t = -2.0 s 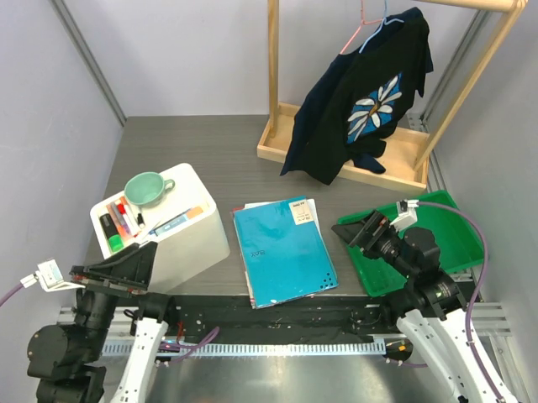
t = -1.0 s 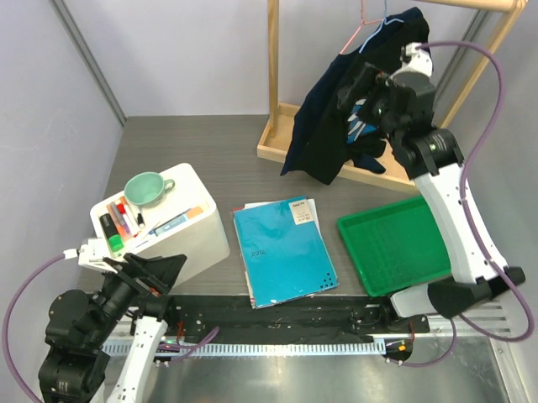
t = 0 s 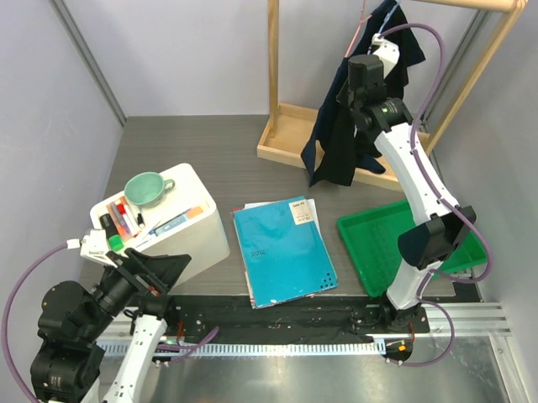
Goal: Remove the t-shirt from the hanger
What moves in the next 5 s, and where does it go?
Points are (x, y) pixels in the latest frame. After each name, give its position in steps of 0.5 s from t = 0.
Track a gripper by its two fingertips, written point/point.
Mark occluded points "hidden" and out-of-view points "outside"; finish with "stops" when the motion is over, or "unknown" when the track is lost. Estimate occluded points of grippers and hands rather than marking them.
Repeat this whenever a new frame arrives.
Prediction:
black t-shirt with flower print: (365, 102) (382, 113) (374, 156) (366, 175) (366, 199) (361, 196) (359, 197) (358, 193) (354, 190) (351, 190) (348, 186)
light blue hanger: (383, 29) (417, 40) (397, 91) (375, 124) (363, 144) (355, 152) (346, 158) (332, 157) (318, 154) (307, 153) (295, 153)
pink hanger: (361, 34) (363, 38) (363, 41) (363, 41) (362, 42) (361, 43) stops
robot's left gripper: (170, 254)/(189, 252) (187, 250)/(201, 246) (213, 205)/(219, 196) (307, 168)/(323, 168) (362, 157)/(379, 161) (352, 124)/(379, 137) (363, 143)/(369, 146) (329, 140)/(332, 141) (313, 122)/(316, 123) (306, 123)/(309, 124) (285, 129)/(287, 129)
robot's right gripper: (350, 90)/(351, 90) (382, 87)/(384, 88) (376, 160)/(377, 160) (359, 198)/(360, 198) (354, 213)/(355, 213) (349, 222)/(350, 221) (348, 227)/(349, 227) (345, 228)/(366, 216) (358, 229)/(377, 220) (370, 227)/(372, 226) (380, 224)/(380, 224)

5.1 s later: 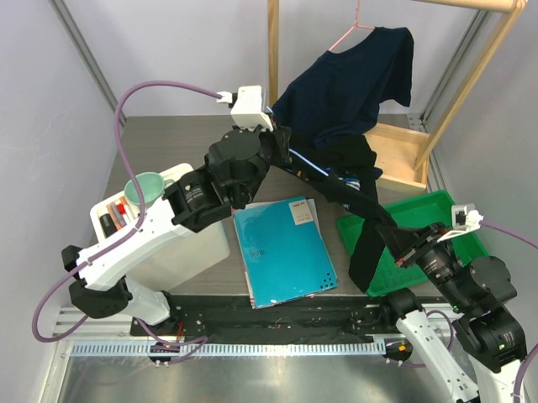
black t-shirt with flower print: (348, 186) (360, 194) (355, 198) (340, 191) (337, 192) (368, 174) (427, 158) (454, 165) (438, 166) (420, 166) (403, 158)
light blue hanger: (293, 153) (282, 160) (278, 170) (296, 173) (281, 193) (228, 220) (193, 242) (180, 252) (182, 252) (185, 252) (187, 252)
robot's left gripper: (283, 127)/(286, 127) (258, 127)/(261, 127) (243, 119)/(245, 119) (271, 104)/(272, 104) (307, 124)/(307, 124) (215, 148)/(215, 148) (194, 174)/(194, 174) (190, 181)/(190, 181) (194, 182)/(194, 182) (208, 181)/(208, 181) (201, 181)/(201, 181)
robot's right gripper: (380, 223)/(380, 223) (393, 219)/(394, 219) (425, 229)/(425, 229) (389, 206)/(390, 206) (377, 180)/(378, 180) (402, 146)/(402, 146) (500, 63)/(500, 63) outside outside (520, 61)/(520, 61) (469, 73)/(470, 74)

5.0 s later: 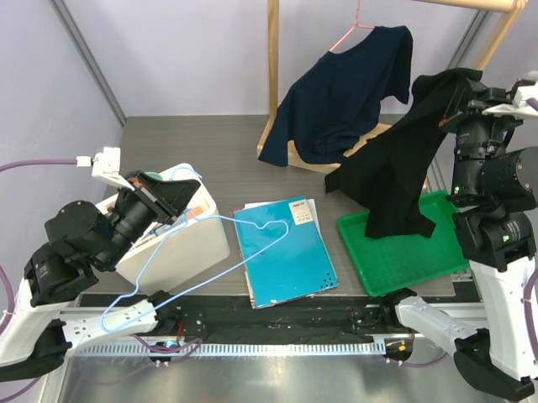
black t-shirt with flower print: (402, 158) (455, 203) (441, 221) (413, 226) (410, 242) (409, 245) stops
light blue hanger: (187, 252) (189, 251) (193, 252) (192, 254) (189, 257) (186, 263) (184, 266) (182, 269) (212, 253) (247, 235) (288, 217)
robot's left gripper: (201, 181)/(201, 181) (205, 181)/(205, 181) (211, 182)/(211, 182) (208, 183)/(208, 183) (204, 187)/(204, 187) (203, 194)/(204, 194) (199, 199)/(200, 199) (199, 200)/(199, 200) (224, 196)/(224, 196) (259, 177)/(259, 177) (301, 158)/(301, 158)
robot's right gripper: (471, 75)/(472, 75) outside (484, 128)/(485, 128) (468, 155)/(468, 155) (451, 211)/(451, 211) (448, 237)/(448, 238) (434, 253)/(434, 254) (433, 229)/(444, 262) (413, 215)/(437, 242) (339, 197)/(356, 205) (307, 201)/(318, 205)

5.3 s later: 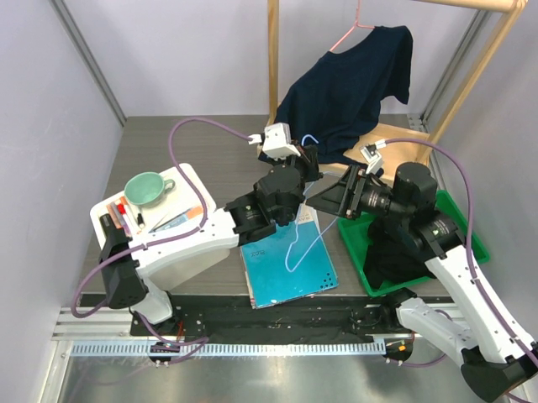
light blue hanger: (312, 207) (326, 206) (335, 207) (335, 202) (339, 149) (364, 80) (378, 58) (390, 58) (410, 64) (419, 64) (414, 62)
robot's left gripper: (313, 146)/(314, 146) (324, 145)/(324, 145) (325, 147)/(331, 146) (284, 159)/(317, 156) (202, 184)/(225, 189) (182, 204)/(202, 213) (184, 208)/(203, 218) (182, 209)/(200, 219) (182, 209)/(200, 219) (176, 209)/(194, 219) (183, 207)/(205, 217)
robot's right gripper: (308, 202)/(315, 205) (302, 215)/(306, 216) (313, 223)/(313, 223) (312, 223)/(312, 223) (305, 171)/(305, 172) (341, 81)/(341, 81) (346, 48)/(346, 48) (363, 51)/(363, 52) (384, 55)/(386, 64) (394, 91)/(412, 112) (399, 167)/(428, 182)

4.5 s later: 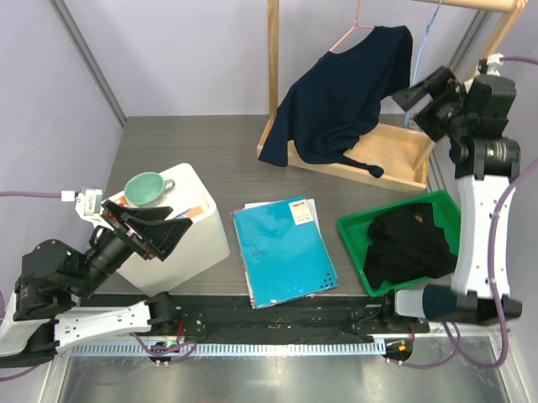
navy t-shirt: (340, 100) (340, 100) (340, 100) (340, 100) (340, 100) (340, 100) (336, 105) (342, 112) (338, 136) (331, 159) (329, 166)
light blue hanger: (419, 64) (414, 62) (414, 59) (417, 53) (417, 52) (416, 58) stops
pink hanger: (358, 45) (358, 45) (358, 45) (358, 45) (358, 45) (359, 44) (353, 40) (366, 39) (347, 77) (322, 112) (313, 122)
robot's left gripper: (176, 209)/(194, 219) (185, 206)/(207, 217) (205, 206)/(229, 218) (214, 211)/(239, 222) (222, 212)/(249, 224) (218, 212)/(245, 224) (220, 213)/(247, 225) (226, 211)/(252, 223) (247, 194)/(272, 207) (278, 127)/(307, 136) (295, 109)/(322, 118)
robot's right gripper: (397, 97)/(417, 117) (394, 174)/(423, 188) (322, 181)/(352, 184) (330, 65)/(355, 77) (341, 47)/(363, 59) (338, 40)/(349, 47) (337, 45)/(338, 45) (352, 47)/(352, 47) (342, 115)/(342, 115) (324, 134)/(324, 134) (316, 141)/(317, 141)

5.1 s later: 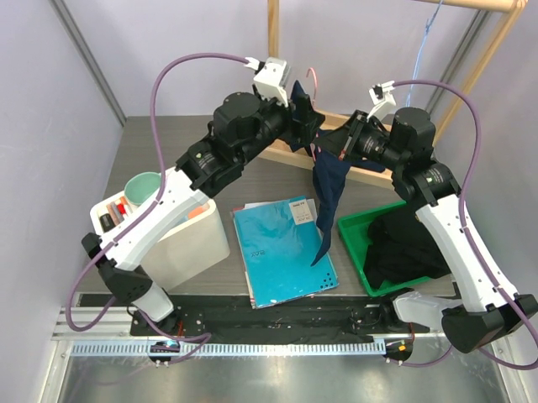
navy t-shirt: (329, 166) (328, 168) (330, 170) (332, 159) (333, 158) (342, 158) (368, 167) (373, 175) (359, 185) (407, 160) (446, 183)
pink hanger: (313, 123) (313, 123) (314, 115) (314, 106) (315, 105) (321, 108) (334, 115) (340, 111) (336, 93) (291, 128) (273, 155)
robot's left gripper: (297, 108)/(323, 116) (313, 97)/(328, 102) (317, 89)/(317, 89) (309, 70)/(309, 70) (309, 68)/(309, 68) (306, 66)/(306, 66) (308, 70)/(308, 70) (305, 62)/(306, 62) (321, 52)/(322, 52) (298, 79)/(299, 79) (268, 96)/(269, 96)
robot's right gripper: (316, 141)/(316, 141) (317, 143)/(317, 143) (322, 151)/(344, 150) (354, 185)/(380, 180) (355, 187)/(362, 186) (365, 184)/(366, 184) (438, 189)/(438, 189) (452, 206)/(452, 206) (402, 161)/(402, 161) (449, 105)/(449, 105) outside

